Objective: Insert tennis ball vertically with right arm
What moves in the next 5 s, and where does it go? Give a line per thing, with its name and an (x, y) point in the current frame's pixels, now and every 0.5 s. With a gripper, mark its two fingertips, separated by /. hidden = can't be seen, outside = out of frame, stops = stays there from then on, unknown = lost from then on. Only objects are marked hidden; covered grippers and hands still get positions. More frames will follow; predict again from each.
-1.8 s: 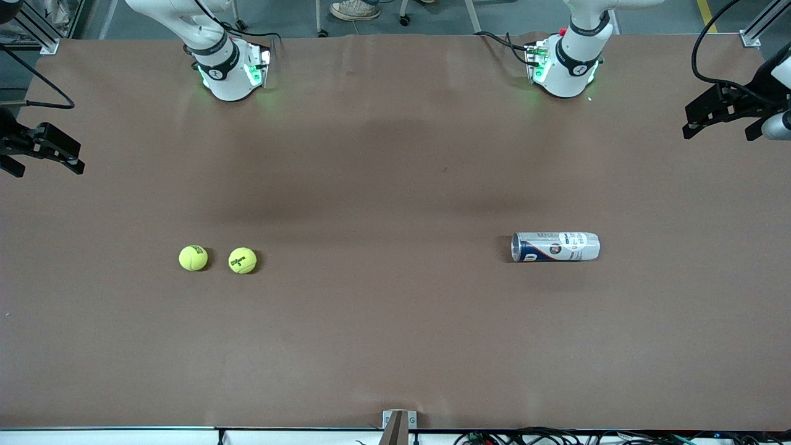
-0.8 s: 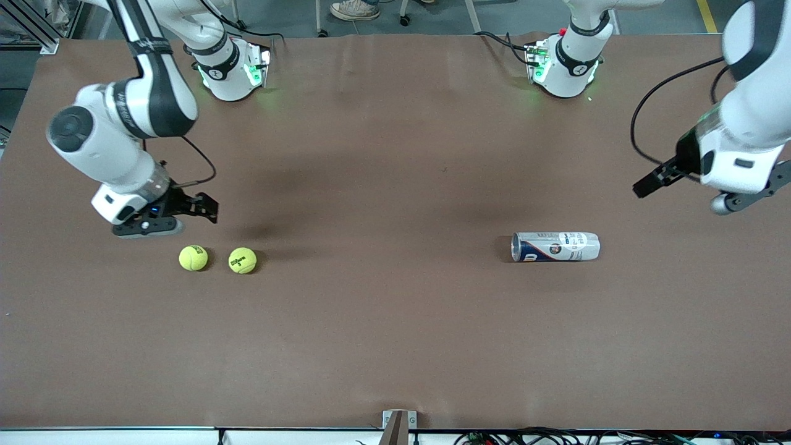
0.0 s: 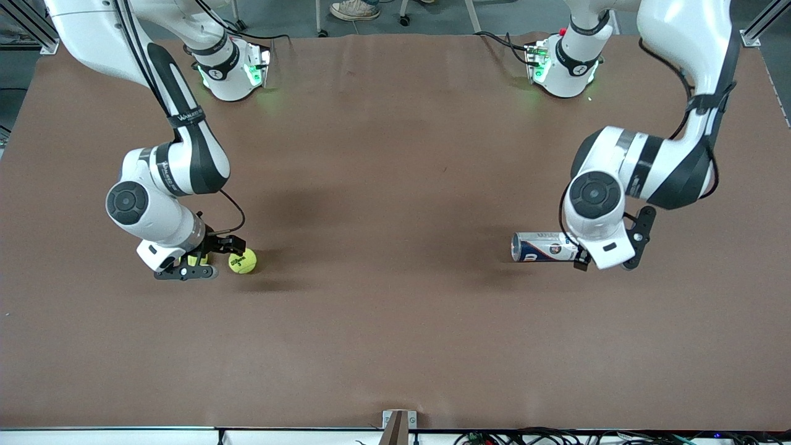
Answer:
yellow tennis ball: (242, 261) (242, 261) (242, 261) (242, 261) (242, 261) (242, 261) (241, 262) (227, 260) (221, 262) (220, 261) (248, 239)
white and blue tennis ball can: (556, 247) (556, 247) (556, 247) (557, 246) (558, 245) (559, 245) (560, 246) (543, 250) (503, 245) (445, 239) (404, 235)
robot's left gripper: (586, 257)/(599, 222) (572, 269)/(576, 234) (562, 267)/(562, 233) (564, 258)/(563, 226) (561, 255)/(560, 224) (561, 253)/(560, 226) (562, 252)/(561, 229) (546, 261)/(547, 236) (509, 259)/(511, 232) (447, 256)/(450, 229) (402, 250)/(405, 223)
robot's right gripper: (205, 254)/(239, 252) (217, 258)/(249, 257) (218, 261)/(251, 260) (221, 263)/(251, 262) (225, 263)/(254, 262) (230, 264)/(253, 263) (230, 265)/(253, 264) (216, 263)/(240, 262) (208, 264)/(233, 263) (207, 265)/(232, 264) (231, 246)/(257, 247)

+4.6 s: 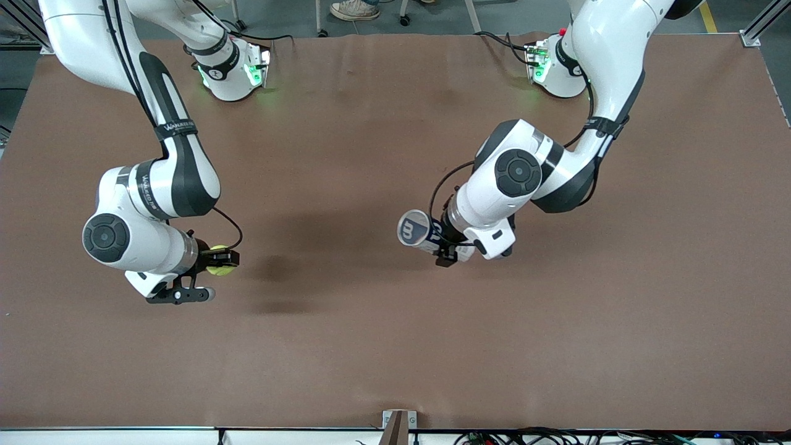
yellow tennis ball: (220, 261) (254, 235) (283, 206) (303, 199) (319, 206) (336, 213) (348, 219) (353, 223) (353, 225) (356, 232) (358, 235)
white and blue tennis ball can: (435, 239) (399, 234) (376, 236) (368, 236) (365, 233) (361, 230) stops
robot's left gripper: (436, 254)/(440, 227) (397, 251)/(400, 223) (379, 260)/(381, 234) (364, 250)/(367, 225) stops
robot's right gripper: (208, 263)/(233, 262) (238, 241)/(264, 243) (273, 199)/(299, 206) (295, 192)/(318, 204) (321, 212)/(344, 225) (330, 213)/(352, 225) (323, 211)/(355, 228) (264, 216)/(301, 228) (163, 238)/(197, 241) (168, 244)/(202, 245) (159, 251)/(192, 253)

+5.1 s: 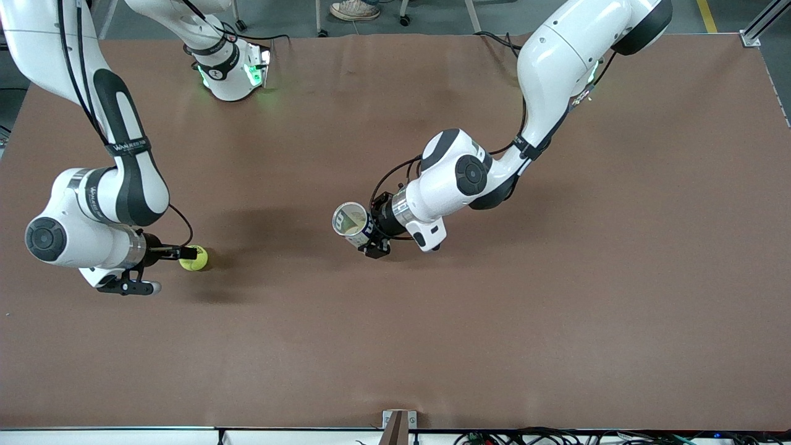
yellow tennis ball: (193, 258) (193, 258) (193, 258) (193, 258) (214, 248) (255, 227) (296, 207) (331, 205) (350, 216) (362, 226) (367, 231)
robot's right gripper: (160, 252)/(193, 254) (170, 256)/(202, 258) (173, 256)/(204, 258) (179, 258)/(203, 260) (182, 254)/(204, 254) (214, 226)/(239, 229) (288, 193)/(311, 202) (317, 202)/(337, 215) (343, 212)/(361, 227) (334, 211)/(361, 233) (249, 188)/(279, 207)

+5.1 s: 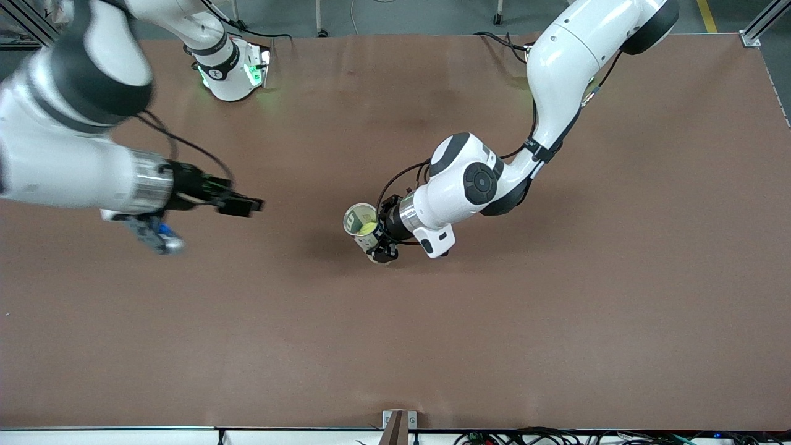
yellow tennis ball: (367, 231) (404, 245) (466, 239) (510, 235) (470, 235) (419, 225) (406, 227) (394, 230) (396, 235) stops
white and blue tennis ball can: (370, 232) (405, 246) (465, 242) (506, 238) (468, 238) (418, 228) (406, 230) (394, 233) (398, 238) stops
robot's left gripper: (370, 252)/(374, 224) (406, 265)/(410, 238) (463, 256)/(470, 228) (508, 252)/(517, 226) (457, 255)/(464, 228) (407, 242)/(414, 216) (396, 246)/(401, 221) (392, 252)/(399, 220) (399, 259)/(405, 226) (410, 262)/(416, 230) (432, 271)/(438, 240)
robot's right gripper: (228, 184)/(259, 203) (149, 168)/(183, 178) (108, 169)/(146, 172) (59, 173)/(106, 172) (6, 172)/(62, 172) outside/(54, 184) outside/(57, 184) (2, 185)/(60, 185) stops

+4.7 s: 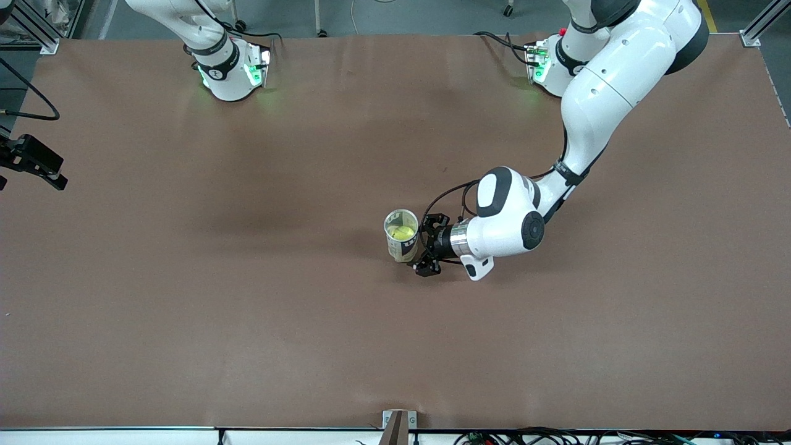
robot's left gripper: (411, 263)/(417, 230) (444, 277)/(450, 246) (509, 294)/(523, 266) (568, 298)/(595, 280) (636, 271)/(676, 266) (687, 219)/(737, 216) (720, 180)/(776, 178) (725, 175)/(782, 172) (694, 160)/(748, 160) (708, 152)/(766, 151) (708, 153)/(767, 152)

